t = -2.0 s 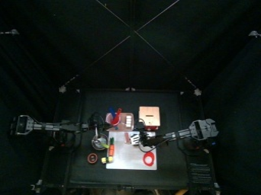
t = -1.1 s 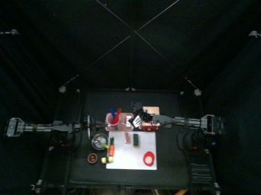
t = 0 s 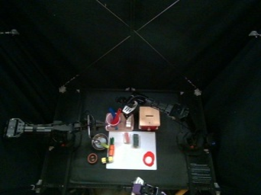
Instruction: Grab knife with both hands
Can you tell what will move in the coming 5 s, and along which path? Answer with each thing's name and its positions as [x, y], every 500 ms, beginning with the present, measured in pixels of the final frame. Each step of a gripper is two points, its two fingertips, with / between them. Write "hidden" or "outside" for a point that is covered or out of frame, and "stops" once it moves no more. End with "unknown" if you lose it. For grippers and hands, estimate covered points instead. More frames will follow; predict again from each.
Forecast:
right gripper: [121, 114]/[125, 118] [119, 112]/[125, 117] [114, 107]/[118, 112] [112, 102]/[116, 105] [113, 96]/[117, 99] [113, 96]/[117, 98] [113, 95]/[117, 98] [113, 95]/[117, 98] [113, 95]/[117, 98] [116, 94]/[120, 97] [122, 91]/[126, 94]

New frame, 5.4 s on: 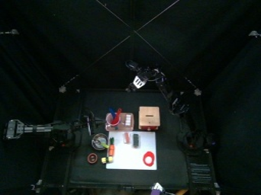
right gripper: [126, 90]/[130, 92] [126, 90]/[130, 93] [139, 95]/[144, 99] [136, 103]/[140, 107] [134, 109]/[138, 113] [130, 112]/[135, 115] [126, 112]/[130, 115] [122, 111]/[126, 113] [118, 109]/[122, 112] [116, 110]/[120, 112] [115, 114]/[119, 116]

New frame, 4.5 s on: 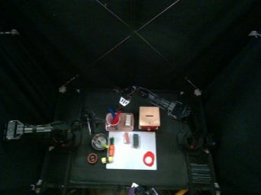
red plastic knife: [116, 117] [116, 117] [116, 117] [116, 117] [116, 116] [116, 114] [115, 111] [115, 107] [115, 104] [119, 102] [128, 98]
right gripper: [116, 110]/[120, 112] [115, 114]/[119, 116] [116, 114]/[118, 115] [116, 114]/[118, 115] [116, 112]/[118, 113] [117, 110]/[119, 110] [118, 106]/[120, 107] [119, 102]/[121, 103] [120, 100]/[122, 101] [124, 97]/[126, 99] [133, 94]/[135, 96]

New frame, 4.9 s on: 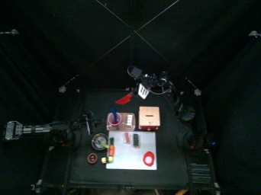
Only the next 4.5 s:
red plastic knife: [126, 98] [138, 99] [144, 100] [141, 108] [138, 117] [139, 125] [142, 131] stops
left gripper: [106, 121]/[106, 122] [106, 121]/[106, 122] [106, 121]/[106, 122] [106, 121]/[106, 122] [107, 121]/[107, 123] [111, 122]/[111, 127] [120, 125]/[121, 134] [128, 127]/[128, 136] [133, 129]/[132, 135] [134, 131]/[134, 134]
right gripper: [131, 94]/[133, 95] [143, 96]/[144, 98] [149, 97]/[150, 99] [148, 106]/[148, 108] [147, 115]/[147, 117] [147, 124]/[147, 126] [149, 131]/[149, 132] stops

